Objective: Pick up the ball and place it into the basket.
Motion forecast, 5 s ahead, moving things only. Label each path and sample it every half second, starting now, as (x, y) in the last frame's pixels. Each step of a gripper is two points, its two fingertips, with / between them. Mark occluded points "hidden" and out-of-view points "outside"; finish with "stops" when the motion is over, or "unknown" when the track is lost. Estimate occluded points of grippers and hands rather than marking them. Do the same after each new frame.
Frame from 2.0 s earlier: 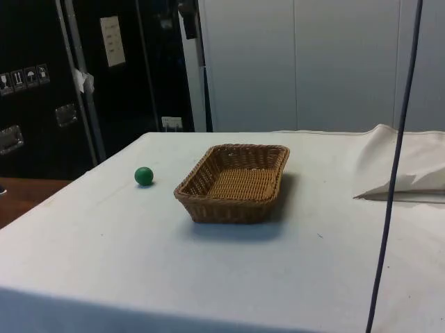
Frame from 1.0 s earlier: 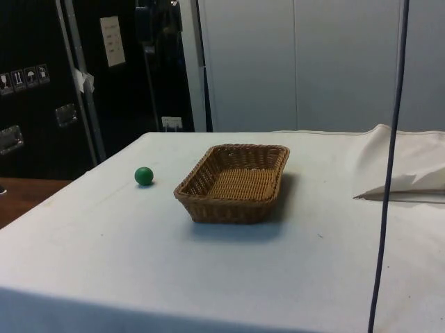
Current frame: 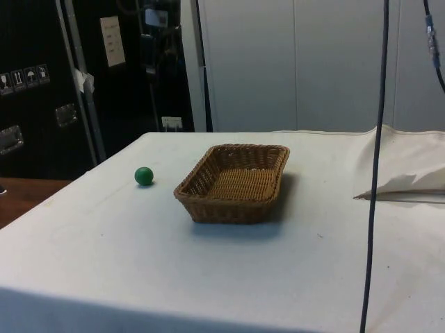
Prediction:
black robot gripper: (152, 82)/(172, 74) (159, 85)/(178, 76) (167, 93)/(184, 82) (173, 103)/(191, 91) (170, 111)/(189, 99) (160, 119)/(180, 106) (152, 131)/(172, 118) (143, 147)/(164, 133) (136, 163)/(159, 150) (134, 177)/(157, 165) (136, 182)/(155, 171)

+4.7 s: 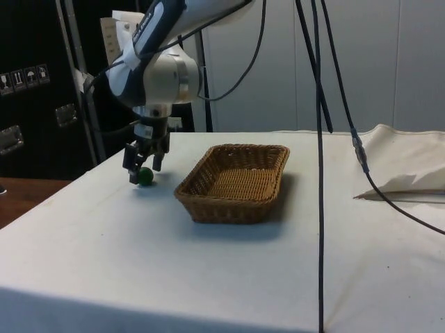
green ball: (144, 176) (146, 172) (147, 164) (147, 147) (151, 130) (161, 117) (171, 104) (184, 102) (198, 106) (212, 109) (219, 120)
black robot gripper: (133, 182)/(156, 170) (137, 182)/(154, 172) (139, 175)/(152, 167) (138, 158)/(151, 150) (142, 142)/(155, 134) (152, 130)/(165, 122) (161, 118)/(175, 109) (174, 116)/(187, 106) (188, 120)/(200, 110) (203, 124)/(214, 113) (210, 135)/(220, 124)

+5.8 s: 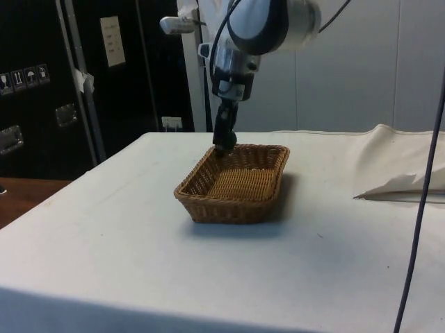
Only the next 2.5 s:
green ball: (227, 141) (225, 158) (223, 176) (220, 183) (217, 184) (213, 184)
black robot gripper: (220, 155)/(227, 144) (220, 172)/(227, 158) (221, 188)/(227, 173) (215, 184)/(221, 169) (204, 167)/(211, 153) (193, 150)/(201, 137)

